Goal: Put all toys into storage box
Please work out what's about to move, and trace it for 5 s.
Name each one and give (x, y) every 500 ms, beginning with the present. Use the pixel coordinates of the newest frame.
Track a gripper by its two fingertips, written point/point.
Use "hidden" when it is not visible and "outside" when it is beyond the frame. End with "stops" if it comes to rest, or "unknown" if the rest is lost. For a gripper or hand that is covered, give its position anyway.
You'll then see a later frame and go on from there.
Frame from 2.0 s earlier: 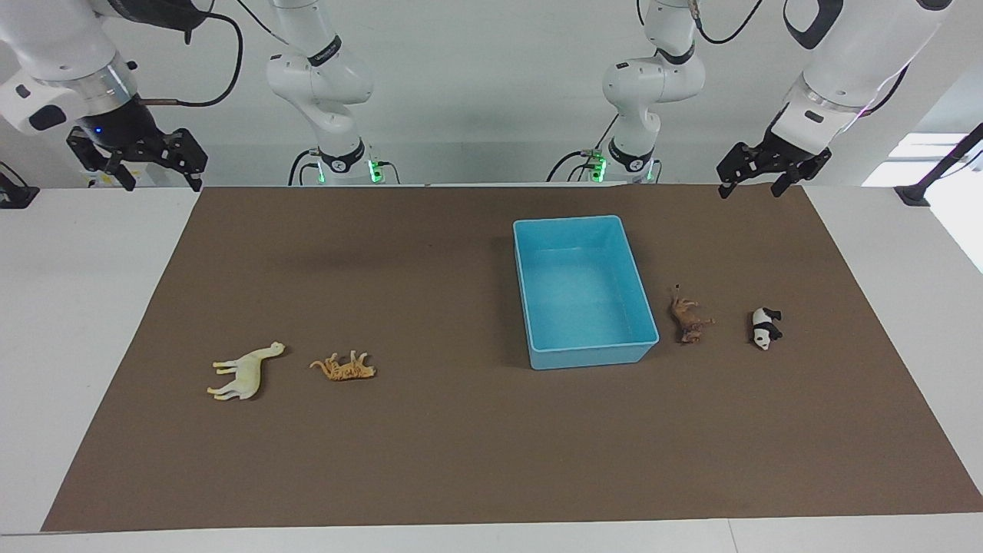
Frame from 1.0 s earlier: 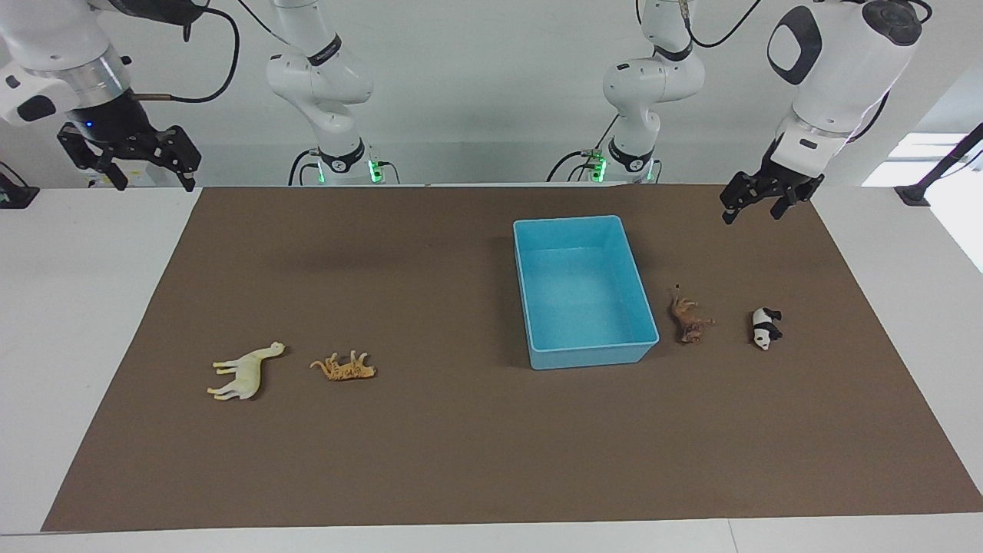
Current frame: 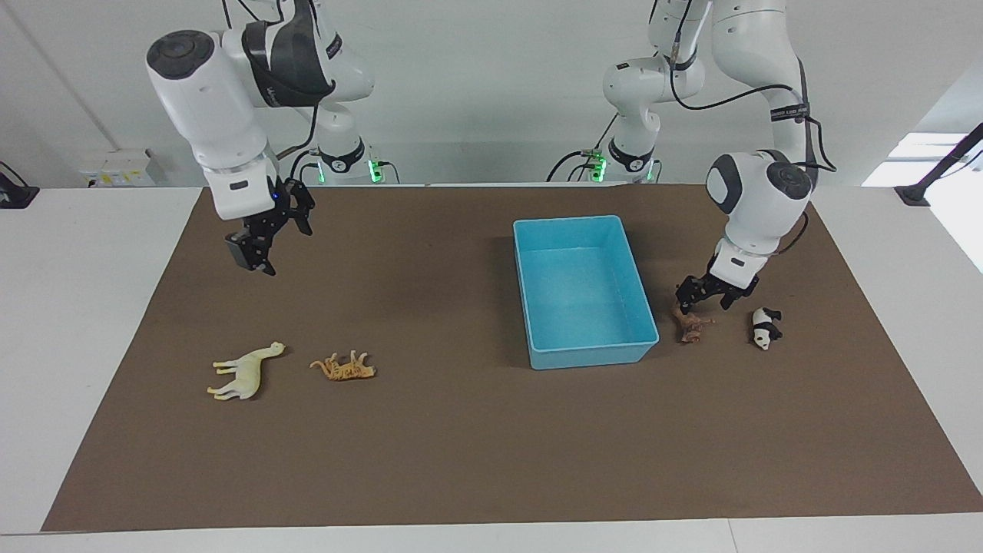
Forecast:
orange toy tiger: (346, 367) (346, 367) (346, 367) (346, 367) (346, 367) (346, 367) (346, 366) (353, 355) (392, 333) (484, 309) (576, 276)
brown toy lion: (690, 318) (690, 318) (690, 318) (699, 317) (698, 303) (628, 294) (572, 305) (564, 309) stops
robot's left gripper: (687, 311)/(725, 306) (675, 311)/(712, 306) (666, 315)/(698, 310) (675, 317)/(689, 315) (694, 296)/(708, 292) (589, 280)/(608, 273) (632, 280)/(671, 264) (757, 291)/(800, 281) (766, 308)/(812, 307) (748, 308)/(791, 310) (742, 311)/(783, 313)
robot's right gripper: (270, 271)/(304, 235) (325, 331)/(338, 290) (324, 353)/(331, 313) (339, 379)/(344, 340) (343, 378)/(344, 340) (345, 381)/(345, 344) (350, 383)/(351, 354) (356, 369)/(357, 356) (398, 341)/(403, 327) (476, 314)/(486, 303) (566, 280)/(578, 273)

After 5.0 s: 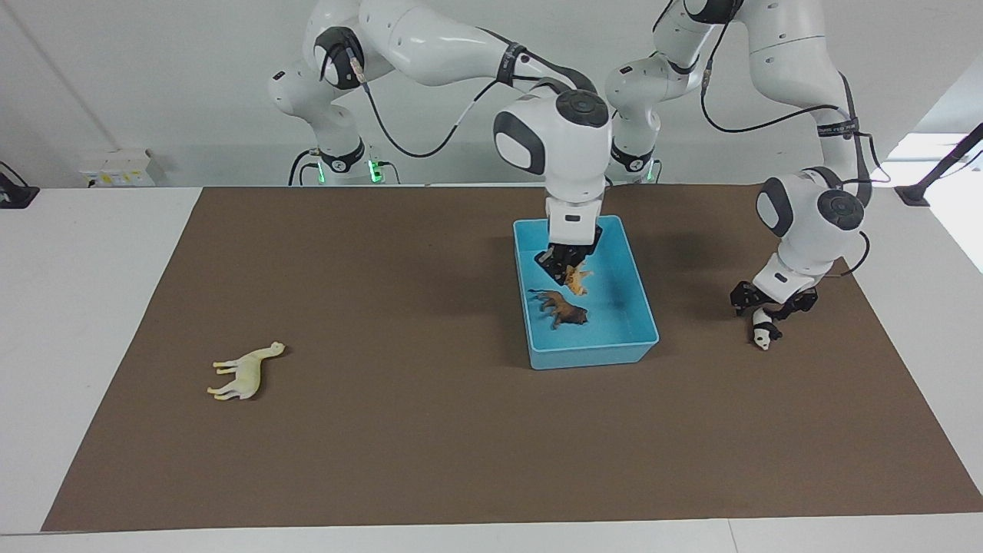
cream toy horse: (246, 372) (246, 372) (246, 372) (246, 372) (246, 372) (246, 372) (246, 372) (246, 372) (263, 375) (401, 327) (549, 284)
orange toy tiger: (573, 278) (605, 263) (597, 284) stops
black and white toy panda: (765, 327) (762, 327) (762, 324) (671, 295) (590, 292) (586, 296) stops
robot's left gripper: (741, 311)/(783, 313) (749, 313)/(773, 314) (749, 310)/(773, 308) (652, 280)/(674, 272) (581, 286)/(614, 270) (632, 265)/(670, 246) (699, 218)/(744, 208) (710, 216)/(757, 209) (706, 212)/(754, 206) (713, 205)/(761, 200) (713, 206)/(762, 201)
robot's right gripper: (560, 283)/(572, 275) (587, 262)/(605, 252) (543, 262)/(583, 248) (343, 302)/(399, 294) (169, 343)/(225, 330) (191, 345)/(240, 334) (204, 377)/(252, 366) (217, 381)/(261, 372) (249, 386)/(269, 380) (377, 339)/(400, 334) (549, 286)/(569, 281)

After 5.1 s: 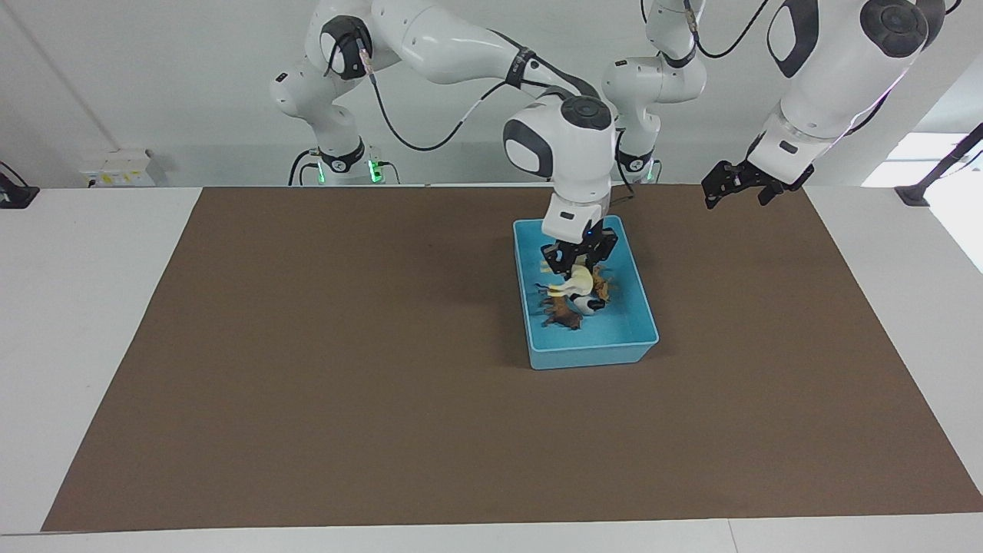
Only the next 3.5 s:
robot's right gripper: (565, 282)/(584, 277) (583, 274)/(609, 265) (548, 269)/(594, 261) (339, 282)/(399, 281) (165, 251)/(223, 253) (154, 213)/(209, 220) (170, 198)/(226, 207) (165, 199)/(220, 208)

